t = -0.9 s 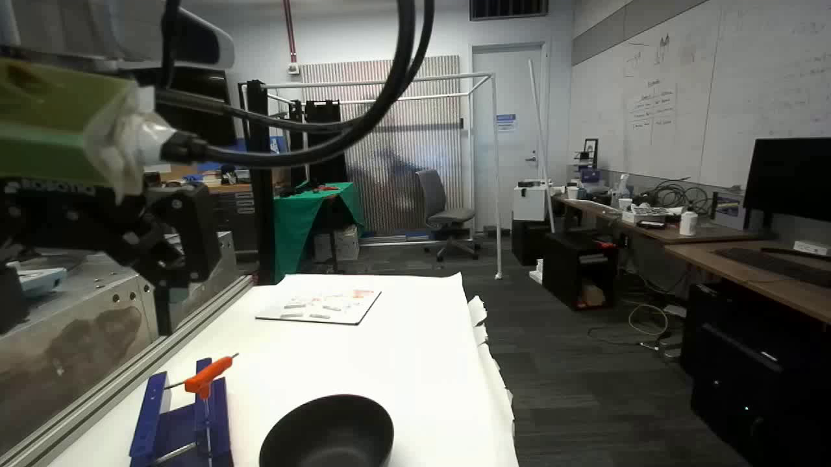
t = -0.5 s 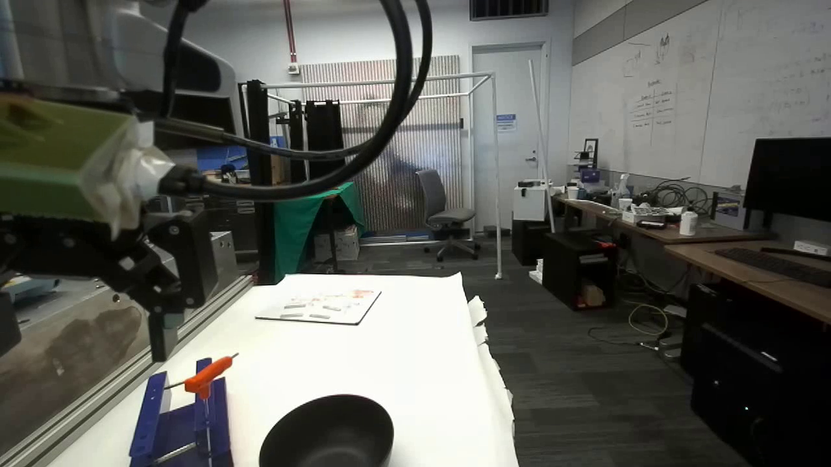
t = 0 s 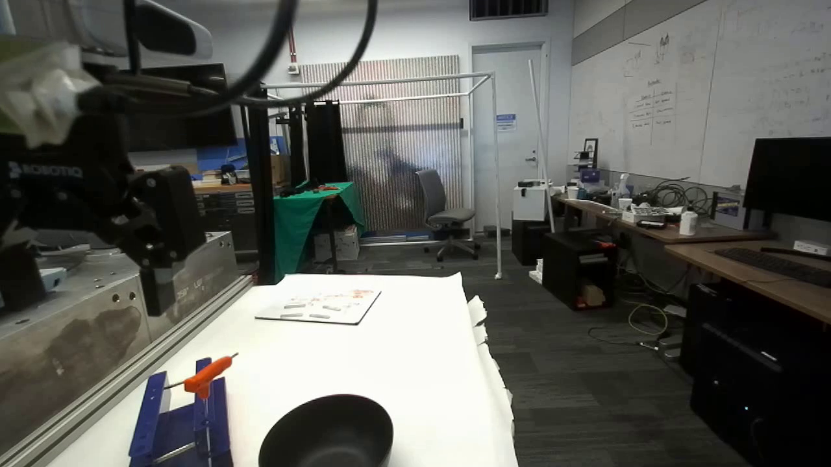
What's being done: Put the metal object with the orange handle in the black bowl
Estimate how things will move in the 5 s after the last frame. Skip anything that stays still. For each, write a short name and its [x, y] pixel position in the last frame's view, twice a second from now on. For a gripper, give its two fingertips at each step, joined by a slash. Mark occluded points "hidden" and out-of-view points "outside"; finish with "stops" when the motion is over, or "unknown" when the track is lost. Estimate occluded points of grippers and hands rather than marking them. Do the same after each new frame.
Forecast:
orange-handled T hex key: [209, 398] [209, 398] [209, 398] [209, 398] [208, 401] [203, 406] [188, 385] [182, 339] [245, 333] [305, 366] [302, 396]
gripper: [161, 310]/[36, 307] [183, 295]/[100, 298] [241, 336]/[173, 342] [259, 356]/[196, 362] [248, 376]/[207, 380] [219, 384]/[204, 386] [206, 366]/[190, 368] [182, 308]/[166, 310] [255, 289]/[242, 294] [332, 358]/[321, 362] [341, 390]/[315, 399]

